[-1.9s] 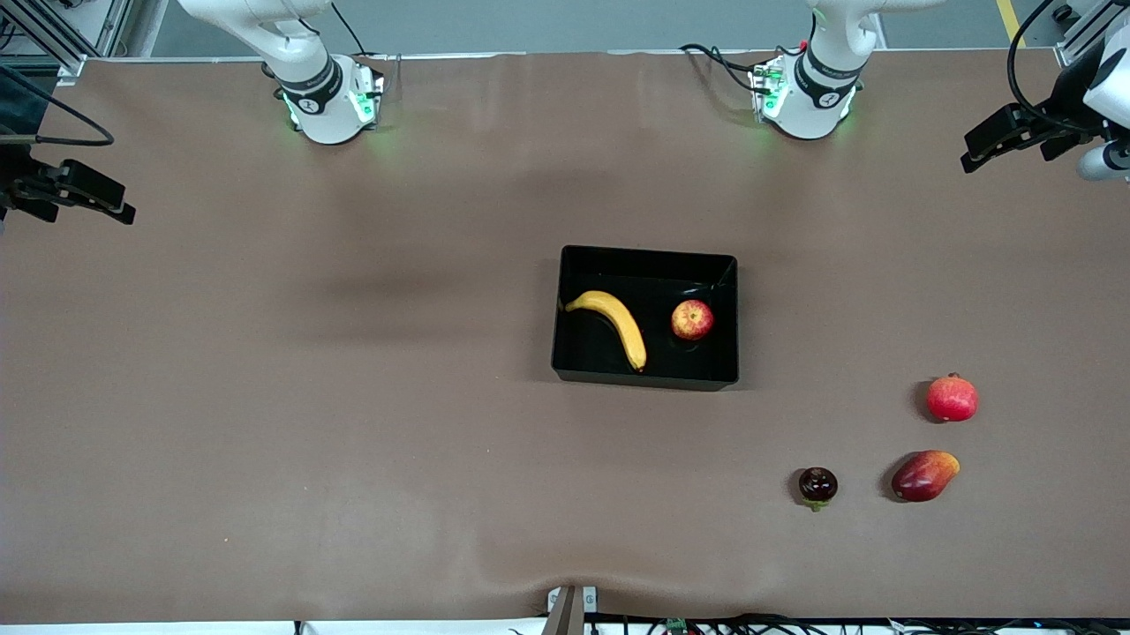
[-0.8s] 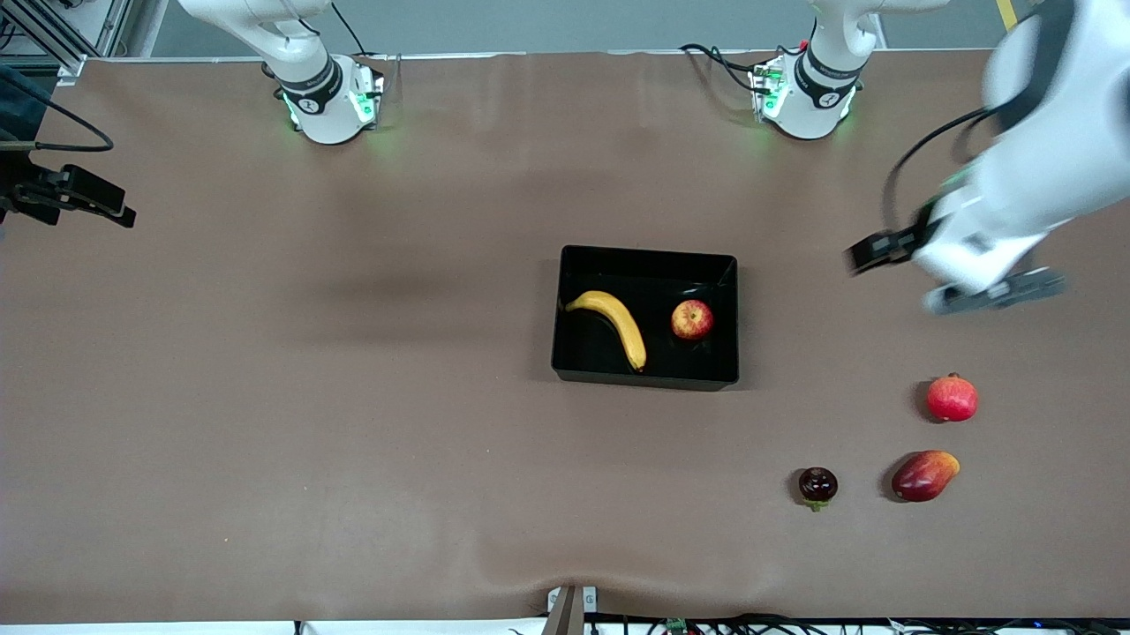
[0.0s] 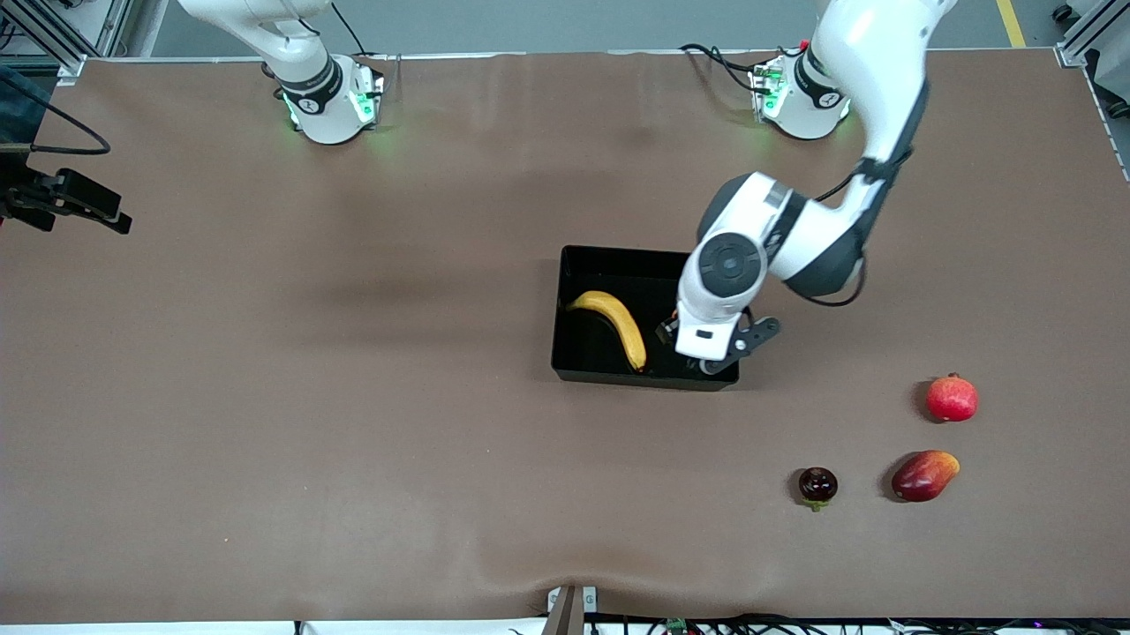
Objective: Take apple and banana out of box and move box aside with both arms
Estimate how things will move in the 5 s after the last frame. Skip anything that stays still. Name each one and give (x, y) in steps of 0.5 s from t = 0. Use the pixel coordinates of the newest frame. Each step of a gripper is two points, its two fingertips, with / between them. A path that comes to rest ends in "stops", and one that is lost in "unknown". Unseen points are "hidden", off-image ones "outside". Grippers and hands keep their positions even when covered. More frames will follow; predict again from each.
red-yellow apple: hidden hidden hidden hidden hidden (876, 358) (901, 385) (893, 404) (885, 410) stops
robot's left gripper: (675, 331)/(718, 303) (670, 333)/(705, 304) (675, 331)/(708, 302) (677, 342)/(707, 316) (768, 356)/(806, 329) (872, 364)/(912, 342) (885, 391)/(923, 381) (879, 408)/(918, 402) (867, 412)/(918, 406) (783, 380)/(837, 365) (655, 352)/(706, 338)
robot's right gripper: (55, 225)/(126, 227) (54, 226)/(124, 229) (53, 227)/(124, 229) (54, 227)/(125, 229) (67, 232)/(138, 233) (83, 235)/(153, 234) (81, 256)/(149, 258) (86, 271)/(153, 274) (89, 279)/(156, 282) stops

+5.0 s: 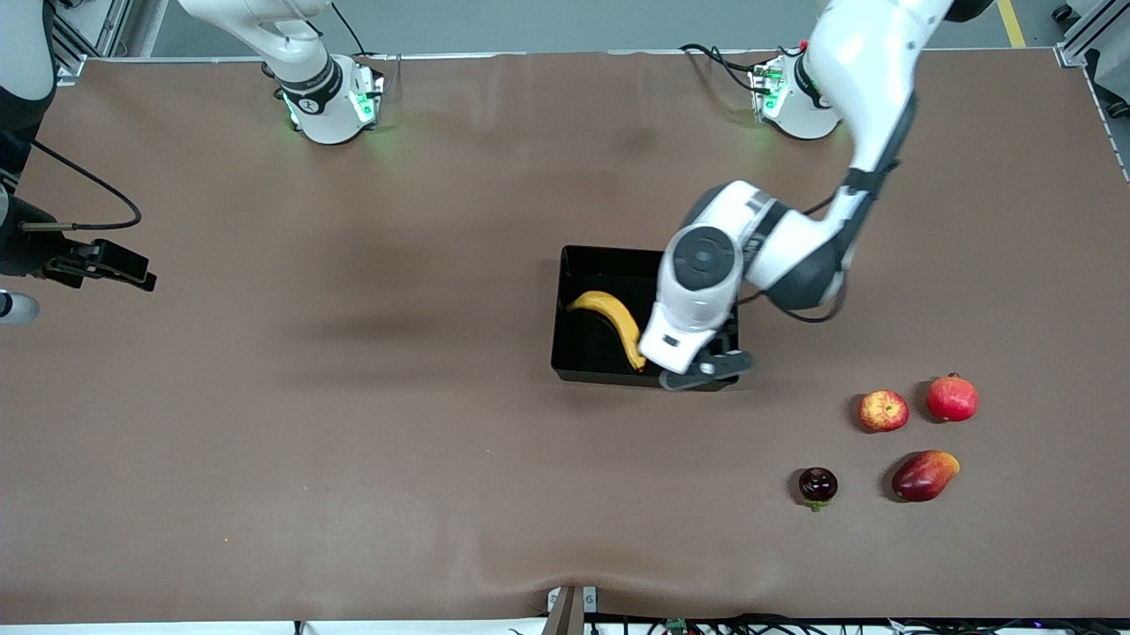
yellow banana: (611, 326) (611, 326) (605, 326) (593, 332) (605, 336) (674, 340) (782, 340) (844, 345) (852, 353) (841, 357) (830, 362)
black rectangular box: (646, 317) (646, 317) (639, 318) (632, 322) (632, 326) (632, 326) (632, 326) (632, 326) (610, 330) (555, 338) (500, 346)
robot's left gripper: (655, 352)/(706, 338) (602, 347)/(648, 337) (588, 338)/(626, 330) (592, 338)/(610, 335) (600, 338)/(620, 333) (682, 348)/(705, 344) (802, 347)/(826, 346) (852, 355)/(873, 356) (844, 364)/(864, 365) (831, 368)/(850, 370) (827, 372)/(856, 375)
robot's right gripper: (83, 281)/(150, 284) (83, 281)/(150, 284) (101, 287)/(166, 289) (139, 315)/(201, 311) (250, 354)/(306, 343) (362, 366)/(415, 351) (488, 348)/(537, 335) (517, 342)/(563, 331) (527, 346)/(555, 342) (523, 359)/(526, 358) (399, 373)/(401, 373)

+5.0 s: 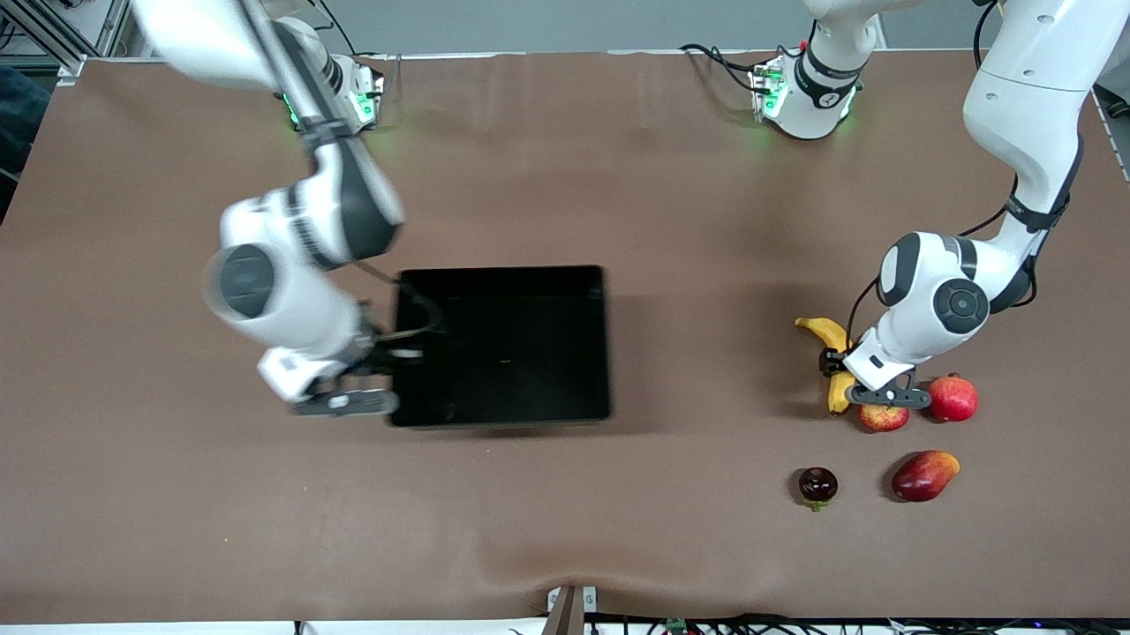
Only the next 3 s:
black rectangular box: (500, 346) (333, 351) (287, 355) (242, 360) (224, 362) stops
robot's left gripper: (827, 372)/(856, 375) (865, 383)/(920, 383) (963, 349)/(1033, 342) (1001, 279)/(1083, 270) (994, 229)/(1076, 219) (990, 208)/(1072, 197) (980, 206)/(1060, 199)
robot's right gripper: (399, 373)/(401, 373) (240, 378)/(243, 378) (130, 370)/(132, 370) (136, 371)/(138, 371) (106, 388)/(137, 386) (80, 353)/(138, 346) (83, 245)/(150, 244)

